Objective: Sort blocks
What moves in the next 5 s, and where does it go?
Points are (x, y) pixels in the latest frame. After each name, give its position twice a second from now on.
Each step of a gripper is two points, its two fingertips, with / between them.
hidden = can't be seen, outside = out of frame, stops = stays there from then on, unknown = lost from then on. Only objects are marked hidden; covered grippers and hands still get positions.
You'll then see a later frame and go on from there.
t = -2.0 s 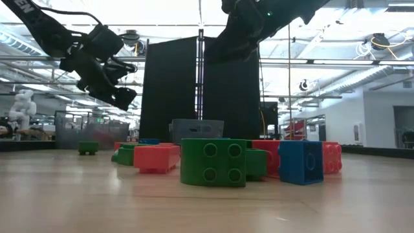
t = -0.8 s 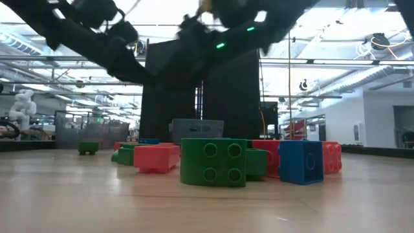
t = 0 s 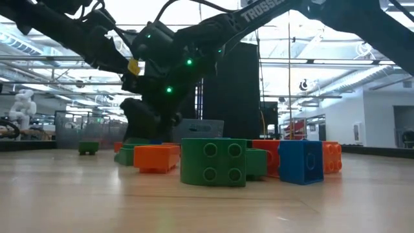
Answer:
red brick: (130, 148) (128, 136) (145, 75) (161, 23) (164, 4) (163, 1) (162, 1) (160, 1) (159, 2) (158, 2) (135, 44)
robot's left gripper: (131, 73)/(134, 70) (131, 75)/(133, 71) (135, 57)/(138, 52) (134, 15)/(132, 2) (136, 5)/outside outside outside outside outside outside (157, 16)/(157, 12)
robot's right gripper: (122, 152)/(136, 148) (133, 149)/(138, 147) (144, 76)/(148, 75) (163, 27)/(168, 29) outside/(155, 4) outside outside outside outside outside/(151, 0) (154, 30)/(162, 35)

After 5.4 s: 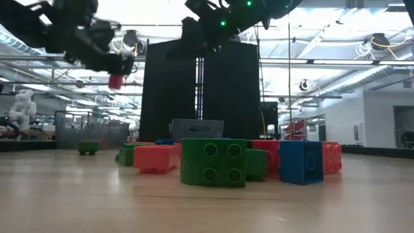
red brick: (117, 77) (105, 107) (93, 137) (91, 143) stops
red brick: (141, 147) (141, 147) (141, 147) (141, 147) (141, 147) (141, 147) (140, 135) (182, 56) hidden hidden hidden
robot's left gripper: (114, 71)/(121, 72) (102, 97)/(113, 99) (125, 99)/(139, 97) (132, 91)/(144, 89) (127, 92)/(140, 91) (125, 92)/(139, 92) (126, 92)/(139, 91) (142, 63)/(149, 53) outside outside outside
robot's right gripper: (165, 58)/(173, 59) (163, 56)/(171, 58) (159, 59)/(168, 63) (133, 106)/(146, 102) (132, 144)/(146, 141) (139, 148)/(148, 147) (138, 132)/(145, 132) (181, 54)/(186, 53) outside outside outside

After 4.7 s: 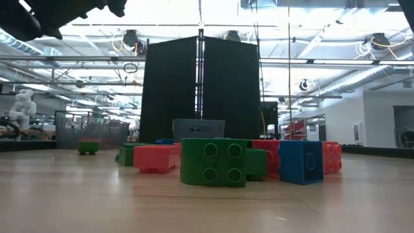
red brick: hidden hidden hidden hidden hidden hidden (108, 96) (106, 131) (105, 141) stops
robot's left gripper: outside outside outside outside outside (127, 54)/(134, 53) (105, 91)/(113, 93) (111, 104)/(123, 106) (141, 106)/(146, 103) (137, 111)/(133, 110) (130, 23)/(124, 8)
robot's right gripper: outside outside outside outside outside (184, 24)/(188, 24) (186, 20)/(189, 21) (190, 19)/(192, 21) (203, 6)/(201, 16) (192, 30)/(191, 36) (139, 91)/(148, 95)

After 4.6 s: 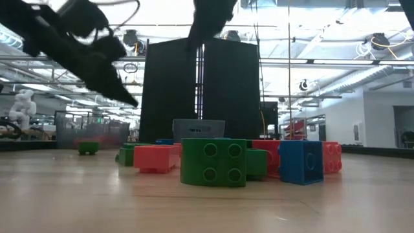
small green brick: (88, 148) (88, 148) (88, 148) (88, 148) (88, 148) (92, 147) (114, 134) (169, 93) hidden hidden hidden
robot's left gripper: (137, 103)/(136, 100) (123, 20)/(118, 5) (110, 31)/(109, 18) (109, 33)/(107, 20) (109, 33)/(107, 20) (109, 33)/(106, 20) (107, 37)/(104, 25) (107, 37)/(104, 25) (105, 43)/(102, 32) (104, 44)/(101, 33) (104, 46)/(100, 36)
robot's right gripper: (186, 50)/(187, 53) (125, 91)/(136, 94) (80, 116)/(95, 115) (81, 125)/(99, 126) (74, 140)/(94, 140) (91, 152)/(109, 151) (104, 145)/(107, 145) (194, 93)/(196, 92) (193, 112)/(196, 112) (196, 114)/(201, 115) (210, 55)/(210, 64)

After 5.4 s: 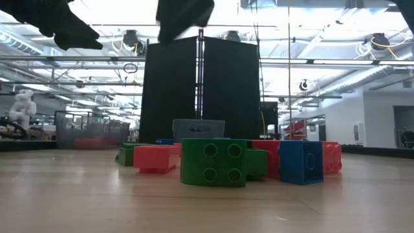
curved green brick: (213, 162) (213, 162) (279, 175) (305, 176) (305, 176) (309, 178) (310, 179) (273, 121) (223, 57) (217, 85) hidden
long green brick: (231, 164) (231, 164) (232, 162) (233, 162) (233, 162) (233, 162) (233, 162) (222, 160) (206, 157) stops
square blue brick: (301, 162) (301, 162) (309, 162) (314, 162) (314, 162) (314, 162) hidden (341, 162) stops
square red brick: (269, 159) (269, 159) (279, 158) (283, 158) (283, 158) (281, 157) (276, 157) (273, 156) stops
square red brick: (325, 157) (325, 157) (325, 157) (325, 157) (325, 157) (325, 157) hidden hidden (310, 158) stops
green brick: hidden hidden (221, 153) (221, 153) (221, 153) (221, 153) (221, 153) (216, 153) (208, 152) stops
robot's right gripper: (163, 27)/(164, 45) (189, 128)/(195, 133) (236, 180)/(235, 171) (256, 120)/(254, 120) (350, 104)/(319, 112) (298, 178)/(283, 166) (310, 212)/(300, 197) (241, 123)/(241, 119) (217, 57)/(218, 54) (189, 79)/(193, 79) (185, 101)/(190, 103)

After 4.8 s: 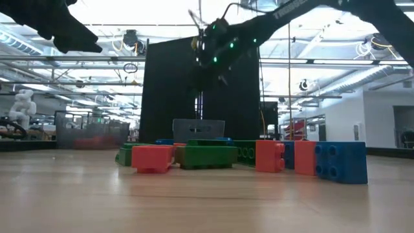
green brick: (208, 152) (208, 152) (208, 152) (205, 142) (200, 116) (194, 91) (193, 91) hidden hidden hidden hidden
robot's right gripper: (183, 90)/(188, 92) (184, 102)/(194, 106) (184, 70)/(190, 85) (191, 114)/(185, 115) (208, 165)/(203, 161) (192, 114)/(191, 113) (181, 80)/(183, 80) (191, 117)/(198, 118) (173, 68)/(175, 76) (181, 93)/(177, 102) (205, 178)/(197, 175)

